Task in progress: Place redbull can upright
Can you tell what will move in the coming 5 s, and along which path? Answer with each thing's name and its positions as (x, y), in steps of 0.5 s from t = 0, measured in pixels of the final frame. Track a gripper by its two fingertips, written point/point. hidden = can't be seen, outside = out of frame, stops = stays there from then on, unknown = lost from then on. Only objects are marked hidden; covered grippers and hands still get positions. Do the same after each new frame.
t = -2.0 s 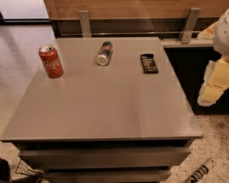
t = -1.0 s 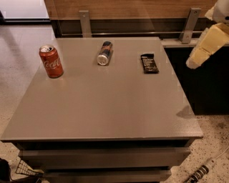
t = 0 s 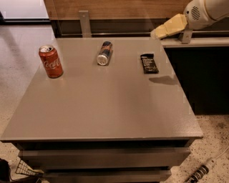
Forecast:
robot gripper: (152, 36)/(185, 24) (150, 34)/(185, 24) (143, 31)/(179, 25) (133, 27)/(171, 27) (123, 24)/(162, 30) (113, 27)/(152, 32) (106, 31)/(145, 36) (101, 36)/(140, 38) (98, 41)/(138, 42) (95, 46)/(135, 46) (93, 48)/(133, 47)

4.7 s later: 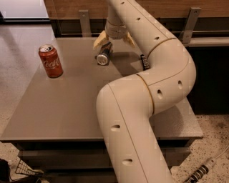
blue and silver Red Bull can: (105, 53) (105, 53) (105, 53) (106, 53) (108, 52) (109, 52) (109, 52) (108, 51) (108, 51) (114, 48) (129, 40)
robot gripper: (94, 48)/(135, 47) (92, 49)/(133, 47) (90, 50)/(131, 46) (92, 54)/(127, 50) (99, 58)/(120, 55) (102, 57)/(117, 55) (101, 56)/(116, 54) (101, 56)/(115, 54) (101, 56)/(115, 54) (108, 53)/(121, 51) (122, 44)/(136, 42)

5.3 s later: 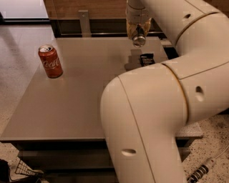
blue and silver Red Bull can: (138, 35) (143, 30) (146, 34) (145, 35) (159, 24) (150, 22) (136, 20) (133, 22) (128, 26) (124, 31) (121, 38)
robot gripper: (130, 38)/(145, 37) (135, 34)/(151, 31) (137, 39)/(152, 34) (137, 37)/(150, 32) (151, 26)/(161, 22) (142, 25)/(152, 19) (129, 25)/(139, 17) (126, 27)/(135, 19) (121, 31)/(131, 23) (117, 36)/(127, 28) (114, 42)/(123, 35)

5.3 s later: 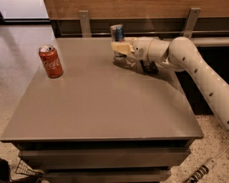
blue and silver Red Bull can: (118, 42) (117, 44) (114, 46) (112, 48) (111, 49) (113, 51) (114, 52) (111, 48) (110, 47) (110, 48) (111, 49)
robot gripper: (112, 46)/(121, 39) (110, 48)/(119, 41) (108, 50)/(117, 43) (105, 52)/(114, 45) (104, 53)/(114, 45) (107, 56)/(116, 47) (108, 57)/(117, 48) (105, 53)/(114, 45) stops

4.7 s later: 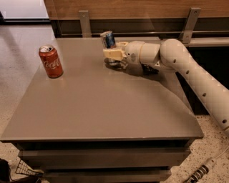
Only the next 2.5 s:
blue and silver Red Bull can: (110, 48) (112, 49) (113, 51) stops
robot gripper: (104, 53)/(113, 45) (105, 54)/(114, 46) (106, 55)/(116, 47) (107, 56)/(117, 48) (105, 58)/(116, 46) (103, 60)/(116, 45)

